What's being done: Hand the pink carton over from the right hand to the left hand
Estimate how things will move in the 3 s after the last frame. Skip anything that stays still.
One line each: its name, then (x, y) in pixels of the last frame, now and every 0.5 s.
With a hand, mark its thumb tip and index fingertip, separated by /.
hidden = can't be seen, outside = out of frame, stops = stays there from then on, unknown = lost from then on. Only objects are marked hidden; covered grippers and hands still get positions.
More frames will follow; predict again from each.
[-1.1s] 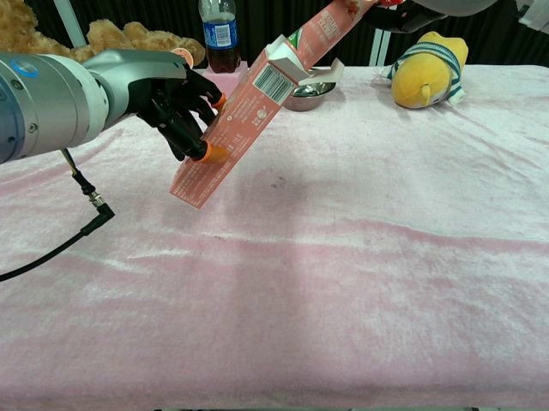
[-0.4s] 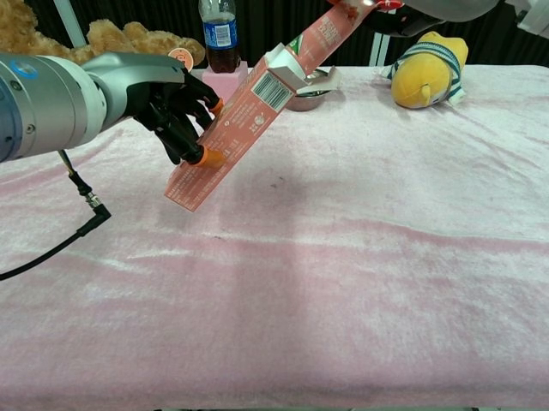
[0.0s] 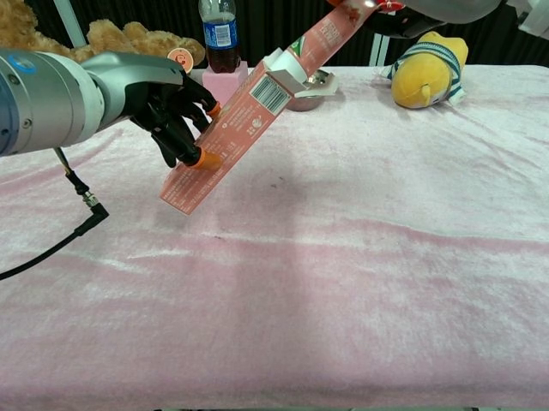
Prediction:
pink carton: (228, 140) (234, 136) (251, 127) (252, 106) (236, 79) (189, 94) (114, 161)
pink toothpaste tube: (324, 39) (322, 45) (315, 45) (276, 89) hidden hidden hidden
left robot hand: (218, 162)/(220, 113) (226, 159)/(226, 110) (244, 149)/(243, 100) (244, 127)/(242, 75) (230, 103)/(224, 47) (182, 120)/(180, 64) (101, 182)/(118, 134)
right robot hand: (329, 0)/(361, 17) (323, 3)/(359, 22) (311, 0)/(354, 15) (316, 0)/(360, 17) outside outside outside

